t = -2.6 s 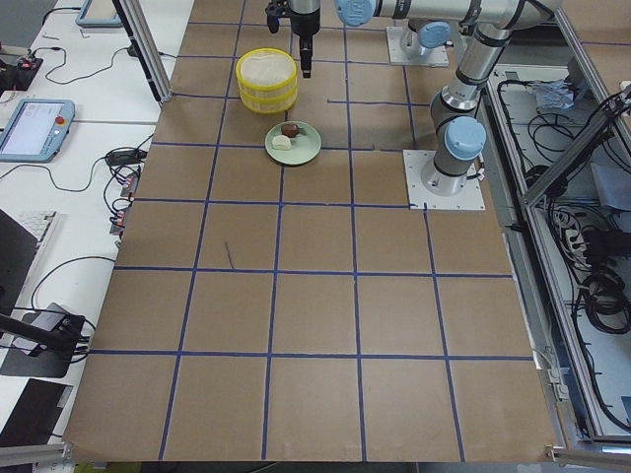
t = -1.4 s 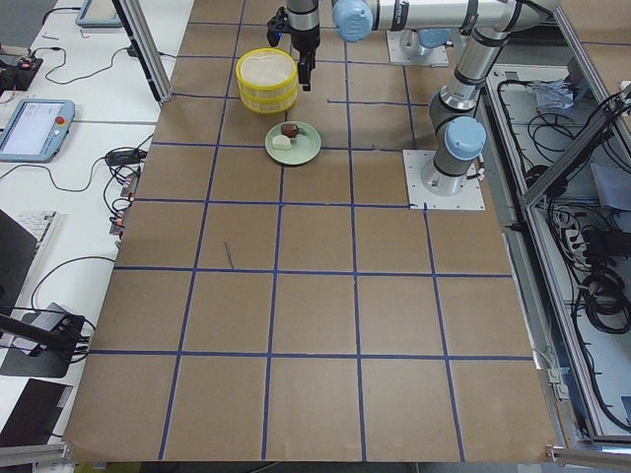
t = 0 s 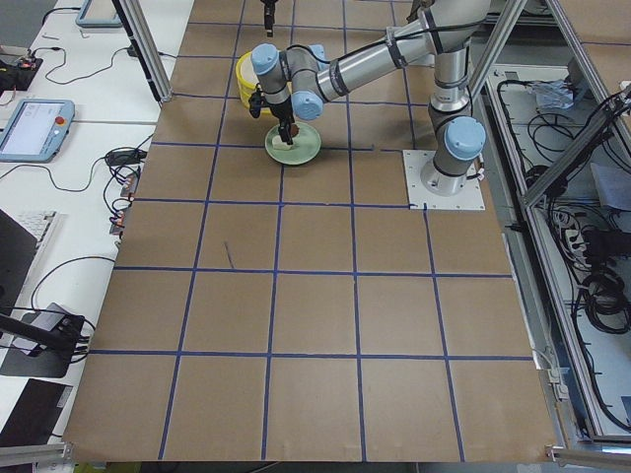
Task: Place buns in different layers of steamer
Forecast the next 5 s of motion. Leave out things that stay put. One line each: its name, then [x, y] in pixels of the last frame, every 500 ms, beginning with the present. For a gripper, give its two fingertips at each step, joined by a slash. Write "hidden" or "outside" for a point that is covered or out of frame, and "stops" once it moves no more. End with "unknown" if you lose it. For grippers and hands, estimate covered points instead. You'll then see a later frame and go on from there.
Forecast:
white bun: [281, 143] [279, 139] [278, 135] [276, 131] [278, 95] [278, 73] [274, 77] [272, 82] [272, 87] [272, 87] hidden
yellow steamer layer with white liner: [266, 73] [266, 73] [266, 72] [265, 72] [265, 55] [265, 42] [268, 37] stops
right black gripper: [288, 145]/[284, 138] [284, 141]/[281, 134] [281, 137]/[279, 131] [277, 133]/[276, 127] [280, 96]/[278, 90] [280, 74]/[278, 68] [274, 77]/[274, 72] [272, 81]/[273, 76] [273, 83]/[276, 79] [273, 87]/[277, 82] [274, 104]/[276, 98]
left black gripper: [270, 36]/[269, 31] [269, 42]/[268, 36] [268, 48]/[267, 42] [266, 53]/[266, 48] [266, 36]/[266, 32] [267, 24]/[267, 20] [269, 19]/[269, 15] stops

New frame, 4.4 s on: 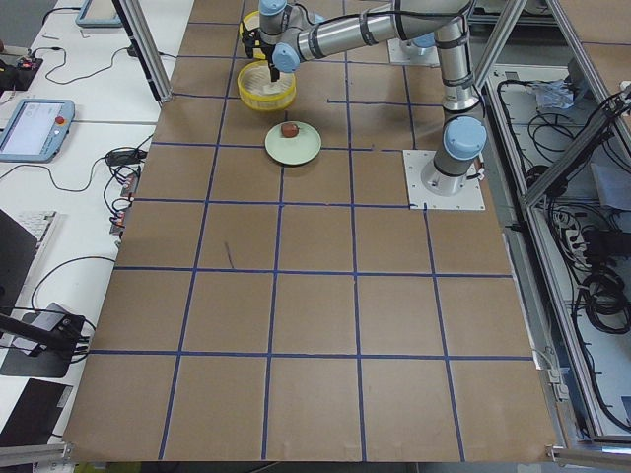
brown bun: [290, 129] [290, 129] [290, 129] [289, 129] [288, 129] [282, 114] [275, 98] [270, 83] [271, 76] stops
yellow steamer layer with white liner: [270, 34] [269, 38] [267, 41] [265, 50] [263, 61] [264, 65] [265, 68] stops
right black gripper: [273, 82]/[277, 78] [274, 99]/[276, 94] [275, 117]/[275, 109] [280, 125]/[280, 118] [286, 131]/[286, 125] [282, 116]/[282, 110] [276, 99]/[276, 93] [271, 84]/[271, 78] [272, 77]/[272, 71] stops
left black gripper: [271, 16]/[271, 12] [271, 18]/[271, 14] [270, 20]/[270, 16] [271, 29]/[271, 25] [271, 39]/[271, 36] [271, 39]/[271, 34] [270, 37]/[270, 31] [270, 33]/[270, 26] [270, 22]/[270, 15] outside outside

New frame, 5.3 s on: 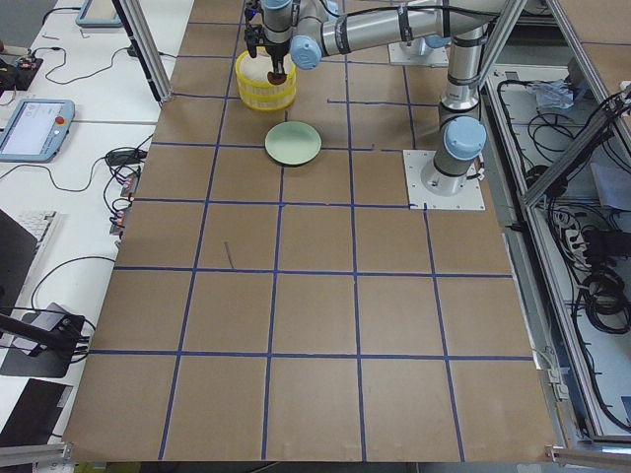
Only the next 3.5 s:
brown bun: [277, 77] [274, 67] [272, 61] [270, 65] stops
right black gripper: [278, 78]/[278, 72] [276, 68]/[274, 62] [274, 64]/[271, 57] [273, 68]/[271, 61] [272, 72]/[271, 65] [286, 83]/[285, 75] [301, 89]/[300, 81] [309, 88]/[308, 80]

